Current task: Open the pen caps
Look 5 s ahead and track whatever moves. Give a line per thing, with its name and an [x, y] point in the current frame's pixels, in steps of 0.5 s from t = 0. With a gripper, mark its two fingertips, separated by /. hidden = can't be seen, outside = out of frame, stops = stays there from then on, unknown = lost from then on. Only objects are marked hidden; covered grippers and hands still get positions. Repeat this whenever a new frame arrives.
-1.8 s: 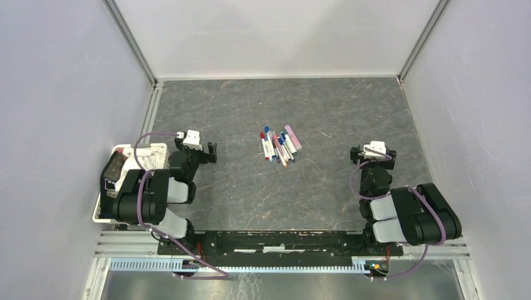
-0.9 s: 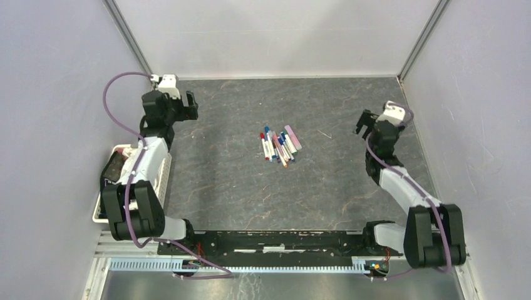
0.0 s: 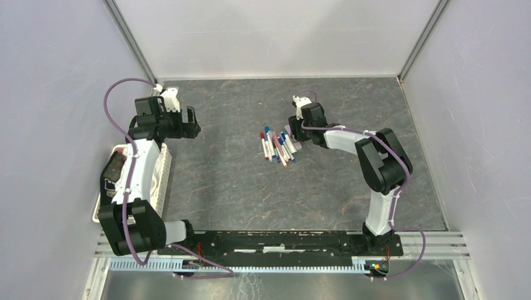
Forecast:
pink highlighter: [293, 137] [297, 138] [291, 140] [270, 151] [259, 167] [257, 168] [257, 170] [275, 170] [308, 163] [336, 155] [337, 164]
pink highlighter cap: [288, 129] [291, 130] [283, 132] [261, 145] [250, 162] [247, 163] [247, 165] hidden hidden hidden hidden
robot's left gripper: [177, 127]/[199, 129] [182, 130]/[203, 132] [205, 126]/[222, 137] [239, 130]/[241, 157] [249, 151]/[242, 172] [248, 158]/[246, 163] [248, 160]/[246, 165] [228, 140]/[227, 145] [239, 151]/[239, 156] [235, 158]/[236, 163] [230, 169]/[231, 173]
robot's right gripper: [292, 135]/[302, 132] [295, 136]/[300, 135] [290, 135]/[293, 133] [266, 158]/[267, 156] [255, 167]/[256, 166] [250, 168]/[251, 167] [251, 170]/[251, 168] [276, 178]/[277, 176] [312, 148]/[316, 146] [334, 157]/[338, 156] [334, 162]/[339, 161]

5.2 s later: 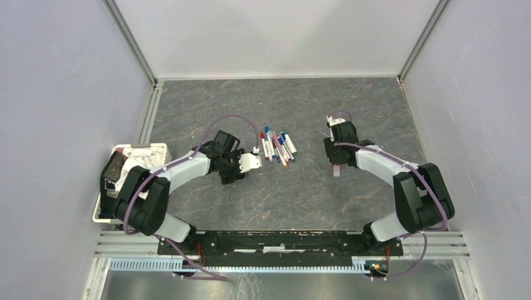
white marker with green ink: [290, 144] [290, 144] [291, 144] [292, 143] [292, 142] [295, 142] [295, 140] [284, 135] [259, 166] [256, 174] [254, 176]
green marker cap: hidden hidden hidden hidden hidden hidden hidden [276, 126] [247, 158] hidden hidden
robot's left gripper: [233, 166]/[235, 181] [232, 118]/[242, 139] [220, 125]/[234, 144] [221, 130]/[234, 148] [220, 131]/[234, 149] [221, 132]/[234, 149] [222, 132]/[235, 149] [235, 137]/[241, 158] [245, 155]/[244, 177] [247, 170]/[245, 177] [244, 176]/[244, 177]
robot's right gripper: [331, 160]/[341, 158] [307, 132]/[315, 130] [289, 147]/[293, 145] [296, 143]/[299, 142] [293, 144]/[299, 142] [296, 145]/[301, 143] [301, 143]/[301, 143] [283, 141]/[283, 141] [263, 167]/[263, 167] [259, 173]/[259, 173] [252, 172]/[253, 168]

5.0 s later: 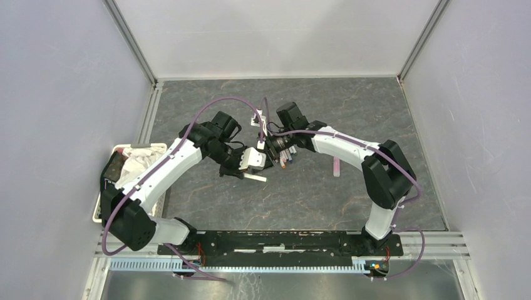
white marker with green ink: [254, 177] [252, 176] [255, 175] [254, 174] [253, 173] [263, 171] [292, 163] [328, 151] [344, 155] [348, 162] [348, 162]
robot's left gripper: [244, 176]/[244, 176] [242, 175]/[242, 175] [241, 172]/[241, 172] [243, 171]/[242, 171] [240, 168]/[239, 174] [242, 167]/[242, 168] [224, 157]/[224, 158] [231, 167]/[231, 168] [230, 164]/[231, 175] [233, 135]/[241, 154] [220, 121]/[235, 137]
robot's right gripper: [252, 172]/[253, 168] [249, 173]/[249, 173] [255, 177]/[256, 173] [246, 177]/[246, 175] [247, 177]/[247, 177] [253, 172]/[253, 172] [280, 171]/[280, 171] [328, 153]/[328, 153] [343, 156]/[344, 156] [344, 160]/[349, 160] [339, 152]/[349, 153]

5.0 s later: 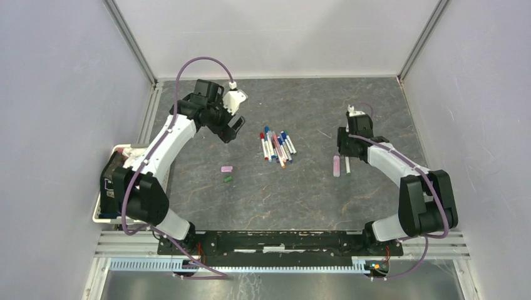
white marker with green ink: [290, 143] [290, 143] [290, 143] [292, 143] [294, 142] [276, 149] [258, 173] [256, 175] [256, 176] [271, 184] [304, 173]
robot's left gripper: [219, 121]/[234, 137] [215, 125]/[231, 140] [217, 131]/[232, 145] [219, 134]/[234, 149] [226, 137]/[237, 154] [242, 146]/[241, 170] [245, 162]/[242, 175] [244, 172]/[244, 173] [243, 172]/[243, 173] [242, 165]/[241, 166] [235, 165]/[235, 166]
robot's right gripper: [338, 151]/[349, 151] [299, 140]/[309, 137] [291, 144]/[297, 143] [294, 144]/[299, 142] [296, 143]/[296, 143] [270, 160]/[270, 160] [260, 173]/[260, 173] [256, 174]/[257, 172] [245, 174]/[245, 174] [256, 176]/[256, 176] [291, 163]/[291, 163]

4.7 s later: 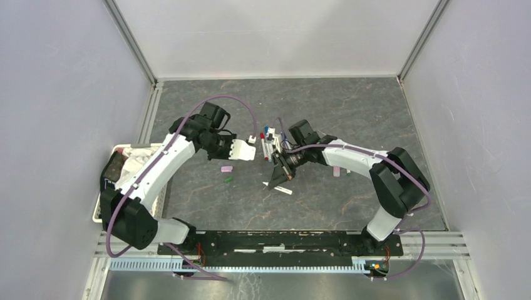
white marker with green ink: [278, 188] [318, 165] [342, 156] [339, 158] [326, 160] [322, 162] stops
white marker with blue ink: [287, 143] [287, 143] [287, 143] [287, 143] [287, 143] [287, 143] [287, 143] [288, 142] [288, 141] [276, 140] [259, 169]
blue marker cap: [283, 135] [283, 135] [283, 135] [283, 135] [283, 135] [283, 135] [283, 135] [283, 135] hidden [269, 133] [250, 164]
robot's left gripper: [229, 154]/[229, 155] [238, 177]/[238, 177] [242, 174]/[241, 179] [247, 154]/[247, 175] [245, 135]/[251, 156] [230, 121]/[242, 140] [226, 120]/[239, 138] [226, 123]/[239, 141] [228, 124]/[241, 142] [238, 139]/[242, 161] [248, 156]/[246, 175]
robot's right gripper: [269, 187]/[269, 187] [320, 145]/[320, 145] [342, 151]/[342, 151] [340, 152]/[340, 152] [320, 155]/[320, 155] [311, 150]/[319, 149] [285, 139]/[289, 138] [289, 142]/[292, 141] [293, 144]/[293, 144] [278, 143]/[278, 143] [258, 173]/[258, 173]

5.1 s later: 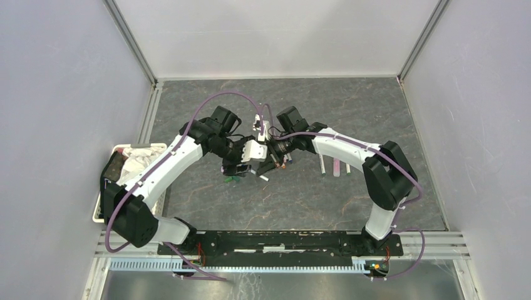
white marker with blue ink: [257, 173] [256, 173] [255, 173] [280, 167] [304, 161] [328, 156] [327, 157] stops
blue marker cap: [248, 168] hidden hidden hidden hidden hidden hidden hidden [236, 171] stops
robot's left gripper: [248, 158]/[245, 175] [245, 169]/[244, 174] [244, 172]/[244, 173] [245, 166]/[245, 167] [232, 150]/[232, 151] [240, 168]/[240, 169] [241, 165]/[241, 173] [244, 123]/[249, 141] [222, 109]/[236, 131] [224, 117]/[237, 139] [228, 124]/[240, 145]
robot's right gripper: [257, 173]/[257, 173] [254, 173]/[254, 173] [245, 172]/[246, 171] [252, 170]/[252, 170] [280, 177]/[280, 177] [326, 150]/[326, 150] [328, 152]/[329, 152] [319, 145]/[325, 145] [285, 144]/[287, 143] [288, 150]/[291, 149] [290, 150]/[292, 149]

